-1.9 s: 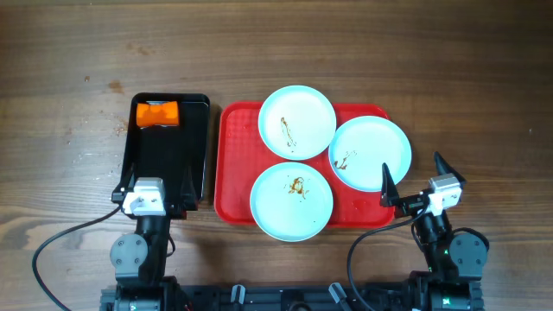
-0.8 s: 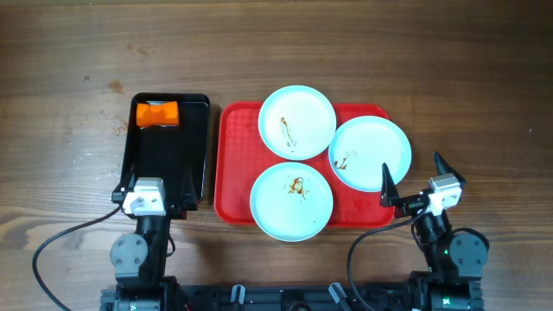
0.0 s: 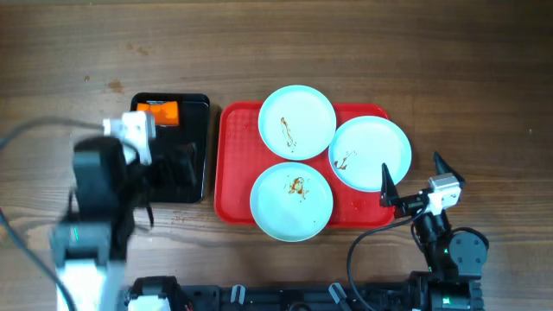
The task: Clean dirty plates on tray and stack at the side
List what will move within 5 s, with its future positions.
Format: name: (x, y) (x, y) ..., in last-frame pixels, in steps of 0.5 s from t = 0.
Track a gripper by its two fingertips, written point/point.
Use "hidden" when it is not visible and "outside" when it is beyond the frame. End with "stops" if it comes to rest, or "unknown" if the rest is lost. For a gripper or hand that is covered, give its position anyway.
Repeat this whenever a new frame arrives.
orange sponge: (157, 114) hidden (157, 114) (157, 114) (157, 114) (157, 114) (164, 118) (179, 117) (184, 118) (177, 128) (167, 156)
robot's left gripper: (146, 150)/(192, 146) (176, 133)/(213, 120) (133, 112)/(178, 100) (150, 111)/(182, 102) (145, 118)/(153, 114) (147, 116)/(163, 105) (165, 120)/(165, 120) (157, 125)/(172, 117) (168, 128)/(192, 117) (177, 125)/(177, 125) (151, 166)/(153, 165)

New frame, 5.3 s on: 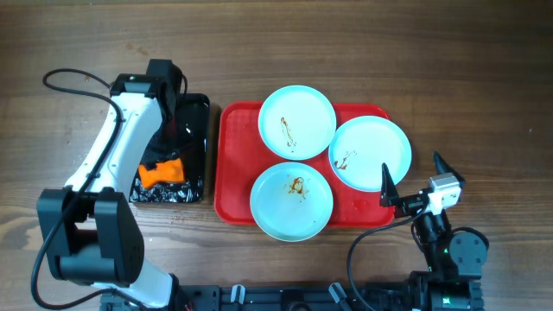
orange sponge: (161, 173) (161, 175) (161, 176) (160, 170) (159, 164) (159, 159) (162, 155) (172, 148) (185, 142) stops
robot's left gripper: (155, 167)/(178, 156) (176, 197)/(185, 192) (175, 183)/(186, 177) (173, 173)/(173, 173) (140, 142)/(176, 135) (165, 144)/(193, 158) (145, 152)/(172, 167) (171, 153)/(171, 153) (190, 140)/(190, 140) (164, 151)/(191, 140) (168, 136)/(193, 130)

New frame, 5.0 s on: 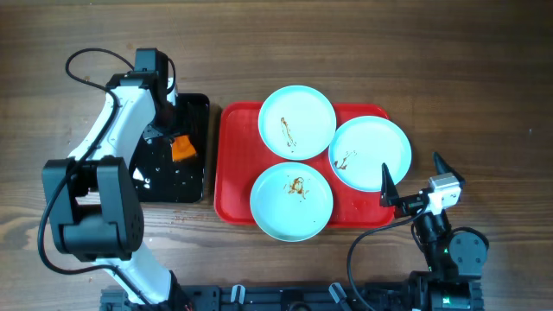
orange sponge: (181, 144) (181, 145) (182, 145) (185, 146) (182, 146) (178, 143) (179, 141) (178, 140) (176, 141) (197, 134) (239, 134)
robot's left gripper: (168, 136)/(193, 130) (166, 138)/(188, 131) (179, 140)/(184, 138) (187, 141)/(187, 141) (175, 141)/(175, 141) (183, 137)/(183, 137) (186, 144)/(186, 144) (172, 135)/(172, 135) (174, 137)/(174, 137) (196, 131)/(197, 131) (239, 133)/(239, 133)
robot's right gripper: (385, 164)/(432, 153) (385, 164)/(432, 153) (385, 164)/(432, 153) (385, 164)/(432, 153) (385, 164)/(432, 153) (385, 164)/(432, 153) (385, 164)/(432, 153) (385, 164)/(432, 153) (362, 162)/(392, 149) (335, 185)/(368, 191) (323, 174)/(339, 178)

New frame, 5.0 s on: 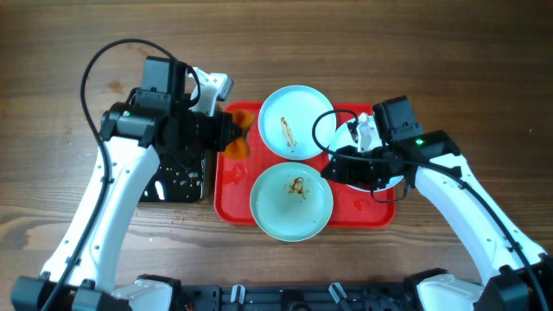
orange sponge: (239, 134) (254, 147) (270, 160) (286, 173) (290, 178) (295, 184) (291, 172) (298, 186) (312, 188) (278, 168) (263, 171)
light blue plate: (291, 201) (285, 199) (279, 197) (272, 195) (278, 192) (283, 188) (285, 184) (289, 185) (290, 185) (289, 185) (285, 185)
light blue plate: (297, 123) (297, 123) (297, 123) (297, 123) (300, 115) (303, 108) stops
robot's left gripper: (239, 133)/(239, 133) (260, 155)/(260, 155) (288, 171)/(288, 171) (288, 171)/(288, 171) (286, 173)/(286, 173) (298, 182)/(298, 182) (286, 168)/(286, 168) (298, 183)/(298, 183) (313, 185)/(313, 185) (276, 161)/(276, 161) (258, 167)/(258, 167)
robot's right gripper: (323, 174)/(339, 178) (329, 183)/(348, 191) (315, 201)/(328, 208) (308, 204)/(317, 211) (312, 211)/(312, 211) stops

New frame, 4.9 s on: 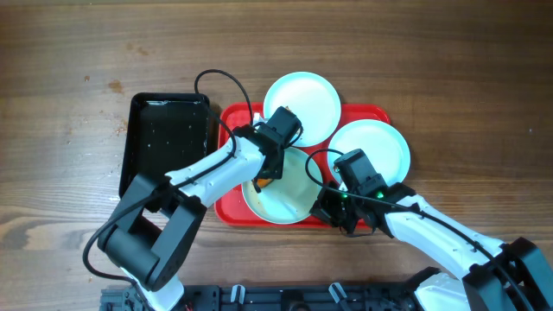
orange sponge: (266, 173) (250, 167) (230, 162) (213, 158) (199, 154) (199, 155) (200, 155) (200, 155) (200, 155) (191, 154) (174, 152)
light blue plate: (283, 185) (288, 184) (291, 184) (296, 183) (299, 182) (291, 176) (283, 169) (284, 179) (302, 180) (316, 159) (334, 122)
light blue plate: (302, 109) (302, 109) (302, 108) (302, 107) (303, 106) (304, 102) (305, 98) (310, 92) stops
robot's left gripper: (258, 167)/(258, 167) (251, 153)/(251, 153) (191, 144)/(191, 144) (194, 149)/(194, 149) (194, 149)/(194, 149) (197, 150)/(197, 149) (196, 153)/(196, 153) (196, 153)/(196, 153) (196, 152)/(197, 152) (195, 150)/(195, 150) (167, 150)/(167, 150)
robot's right gripper: (313, 213)/(313, 213) (314, 216)/(314, 216) (330, 210)/(330, 210) (343, 190)/(343, 190) (315, 199)/(343, 216) (320, 198)/(326, 203) (310, 193)/(311, 194) (312, 198)/(312, 199) (336, 194)/(336, 195) (352, 169)/(352, 169) (380, 129)/(380, 129)

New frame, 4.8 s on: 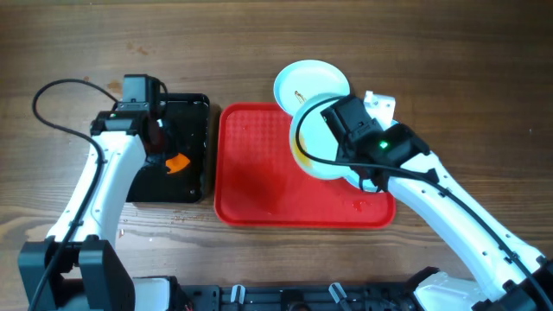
light blue plate: (327, 136) (349, 92) (361, 72) (360, 91) (385, 85) (465, 115) (474, 130) stops
light blue plate: (311, 91) (311, 91) (311, 91) (311, 91) (310, 89) (310, 88) (310, 88) (310, 88) (310, 88) (310, 88) (299, 111)
robot's right gripper: (367, 142)/(368, 142) (398, 105)/(399, 105) (380, 62)/(380, 62) (380, 75)/(380, 74) (404, 94)/(404, 94) (514, 142)/(514, 143) (489, 149)/(502, 177) (389, 84)/(426, 102) (301, 114)/(306, 114) (307, 108)/(308, 108) (306, 133)/(307, 133)

